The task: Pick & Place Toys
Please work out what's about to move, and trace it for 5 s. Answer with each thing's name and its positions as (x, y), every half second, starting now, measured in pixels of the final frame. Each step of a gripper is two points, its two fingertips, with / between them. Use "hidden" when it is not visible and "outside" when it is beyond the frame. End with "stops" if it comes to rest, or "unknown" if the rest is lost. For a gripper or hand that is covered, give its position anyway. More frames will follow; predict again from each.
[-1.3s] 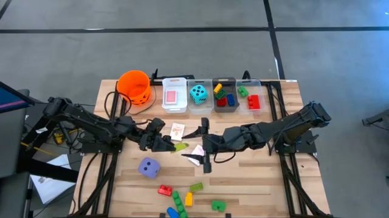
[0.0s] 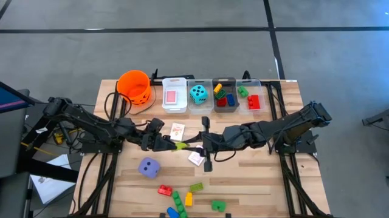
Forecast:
lime green brick: (179, 146) (189, 134) (200, 122) (208, 112) hidden (232, 98) hidden (227, 96) stops
robot's left gripper: (181, 145)/(178, 145) (182, 143)/(178, 143) (184, 135)/(180, 135) (184, 133)/(181, 133) (184, 131)/(181, 131) (184, 131)/(182, 131) (184, 131)/(181, 132) (183, 140)/(180, 146) (189, 171)/(183, 183) (188, 185)/(179, 198) (178, 191)/(167, 201)
robot's right gripper: (182, 149)/(182, 145) (185, 143)/(185, 141) (201, 127)/(201, 127) (217, 92)/(217, 92) (227, 80)/(227, 80) (224, 84)/(230, 80) (208, 125)/(212, 117) (211, 147)/(215, 139) (207, 159)/(211, 152) (216, 182)/(218, 174) (213, 182)/(216, 176)

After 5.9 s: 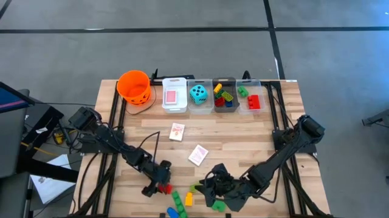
red toy block: (165, 189) (164, 189) (163, 190) (167, 176) (171, 163) (168, 145) (168, 137) (173, 135) (179, 135) (181, 136) (182, 137)
robot's left gripper: (168, 183)/(161, 193) (164, 185)/(159, 196) (162, 186)/(157, 197) (163, 186)/(162, 193) (168, 176)/(168, 182) (172, 139)/(170, 142) (165, 143)/(160, 144) (178, 141)/(173, 141) (183, 138)/(178, 138) (185, 140)/(180, 140) (186, 141)/(181, 141)
robot's right gripper: (195, 186)/(199, 182) (195, 187)/(199, 182) (195, 187)/(199, 182) (193, 195)/(195, 186) (187, 179)/(189, 169) (182, 136)/(184, 124) (178, 130)/(177, 120) (181, 136)/(178, 122) (181, 142)/(178, 128) (181, 146)/(177, 132) (182, 146)/(179, 136)

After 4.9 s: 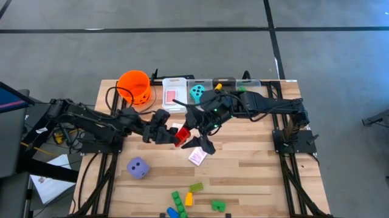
red toy block: (182, 137) (184, 137) (217, 109) (250, 80) (261, 76) (255, 87) (247, 100) (243, 105) stops
robot's left gripper: (186, 141)/(181, 141) (186, 140)/(181, 141) (188, 138)/(181, 138) (188, 138)/(182, 138) (187, 138)/(182, 138) (187, 136)/(181, 138) (188, 133)/(182, 135) (189, 129)/(184, 133) (191, 130)/(191, 139) (190, 150)/(187, 163) (189, 174)/(186, 187)
robot's right gripper: (182, 147)/(179, 135) (183, 143)/(182, 136) (209, 115)/(210, 108) (247, 82)/(251, 76) (265, 75)/(271, 72) (256, 90)/(261, 89) (250, 89)/(256, 89) (229, 100)/(233, 96) (219, 131)/(222, 127) (212, 156)/(214, 152) (219, 176)/(219, 170)

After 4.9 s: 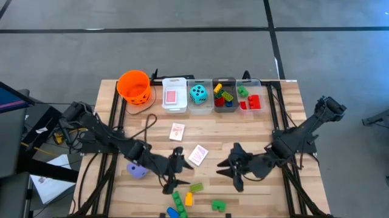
long green block: (179, 205) (179, 205) (179, 205) (179, 205) (179, 205) (179, 205) (181, 204) (177, 199) (176, 170) (173, 140) (173, 136)
robot's left gripper: (193, 169)/(191, 183) (173, 184)/(166, 196) (169, 184)/(161, 194) (173, 184)/(166, 194) (180, 193)/(171, 203) (181, 195)/(172, 204) (184, 200)/(175, 208) (178, 201)/(174, 205) (177, 172)/(175, 177) (171, 134)/(170, 138) (173, 138)/(172, 143)
robot's right gripper: (217, 172)/(217, 167) (220, 177)/(220, 172) (216, 172)/(218, 168) (213, 163)/(215, 161) (211, 161)/(213, 159) (211, 162)/(213, 159) (211, 163)/(213, 161) (211, 163)/(213, 161) (207, 157)/(207, 153) (198, 145)/(198, 140) (193, 137)/(193, 133)

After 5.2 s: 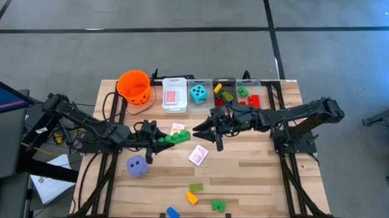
long green block: (174, 137) (177, 136) (180, 135) (183, 133) (185, 132) (186, 132) (187, 132) (188, 132) (188, 132) hidden hidden
robot's left gripper: (175, 139)/(175, 143) (179, 138)/(179, 143) (181, 135)/(181, 140) (182, 132)/(182, 137) (187, 134)/(187, 139) (189, 132)/(189, 137) (189, 133)/(189, 137) (189, 133)/(188, 140) (178, 130)/(177, 140) (160, 120)/(159, 128) (168, 128)/(168, 136)
robot's right gripper: (193, 135)/(193, 130) (194, 138)/(194, 132) (194, 141)/(194, 131) (194, 141)/(194, 131) (194, 139)/(194, 129) (194, 139)/(194, 130) (194, 138)/(194, 131) (194, 134)/(194, 130) (194, 135)/(194, 131) (198, 114)/(200, 110) (240, 95)/(245, 93)

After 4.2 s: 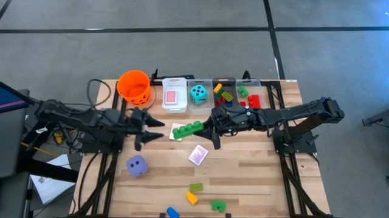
long green block: (188, 130) hidden hidden hidden hidden (248, 100) stops
robot's left gripper: (166, 125)/(165, 134) (162, 123)/(161, 131) (172, 130)/(172, 138) (177, 131)/(177, 138) (178, 130)/(177, 138) (178, 130)/(177, 138) (180, 156)/(178, 164) (168, 191)/(160, 198) (169, 200)/(158, 212) (176, 204)/(166, 217) (176, 205)/outside
robot's right gripper: (194, 132)/(194, 128) (214, 100)/(218, 98) (253, 95)/(258, 94) (253, 104)/(259, 103) (249, 104)/(261, 103) (217, 124)/(226, 118) (207, 153)/(213, 145) (198, 164)/(204, 157) (193, 174)/(198, 166) (190, 173)/(195, 165) (190, 172)/(195, 165)

